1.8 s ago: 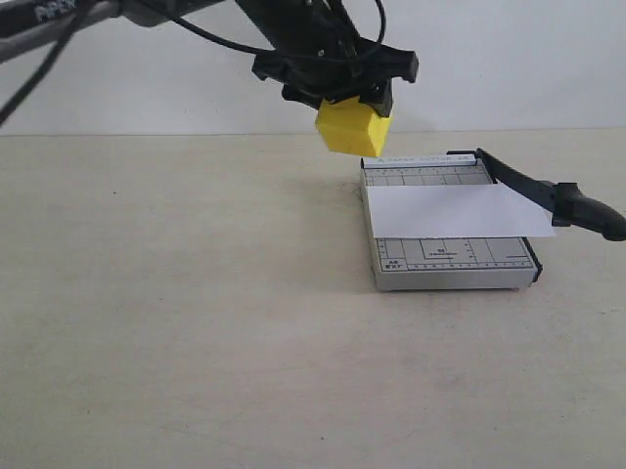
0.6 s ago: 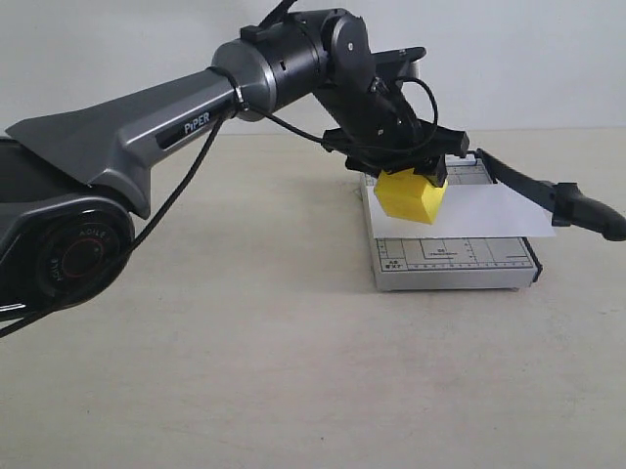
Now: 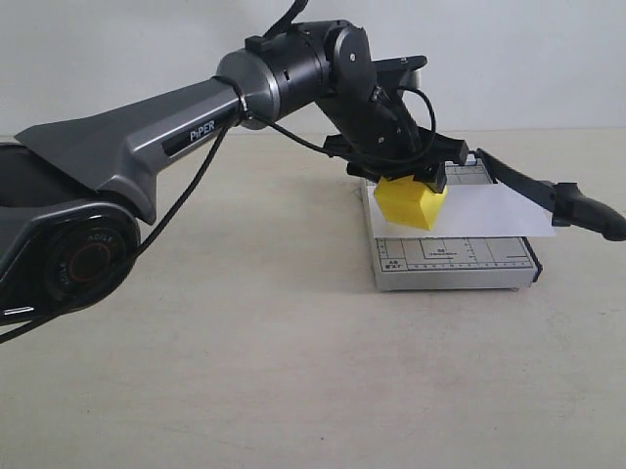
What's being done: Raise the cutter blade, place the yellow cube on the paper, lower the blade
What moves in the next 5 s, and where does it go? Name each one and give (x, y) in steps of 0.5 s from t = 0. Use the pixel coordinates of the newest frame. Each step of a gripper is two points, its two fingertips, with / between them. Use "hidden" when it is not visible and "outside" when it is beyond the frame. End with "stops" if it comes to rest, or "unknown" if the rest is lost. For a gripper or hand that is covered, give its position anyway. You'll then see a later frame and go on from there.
yellow cube: (411, 197) (413, 197) (418, 195) (427, 193) stops
left gripper: (382, 187)/(440, 191) (384, 183)/(443, 189) (388, 176)/(450, 183) (413, 129)/(475, 131) outside outside outside outside outside outside outside

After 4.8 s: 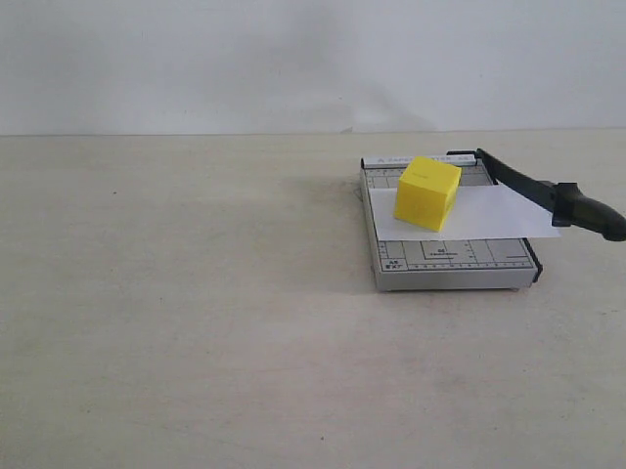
black cutter blade with handle: (558, 198) (558, 198) (558, 198) (558, 198) (558, 198) (558, 199) (557, 202) (552, 225) (548, 241) (545, 247) (544, 249)
right gripper: outside outside outside (571, 215)/(624, 213) (576, 228)/(624, 226) (576, 243)/(621, 236) (580, 248)/(615, 243) (577, 286)/(606, 285) (571, 312)/(599, 314) (567, 323)/(594, 327) (560, 343)/(587, 346)

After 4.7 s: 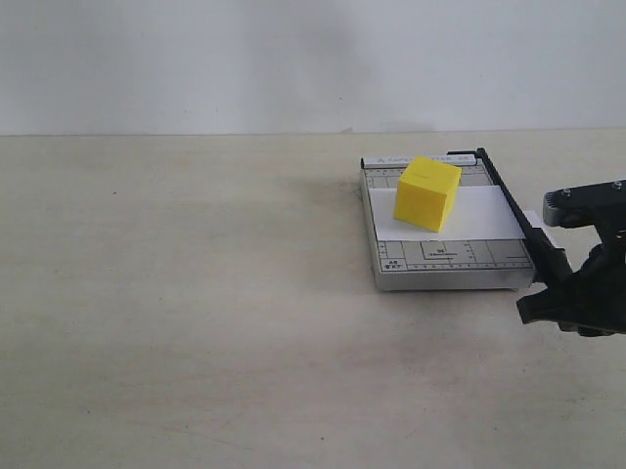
right gripper: (565, 328)/(592, 332) (557, 353)/(584, 355) (564, 338)/(587, 339) (620, 200)/(624, 201) outside outside outside outside outside outside outside

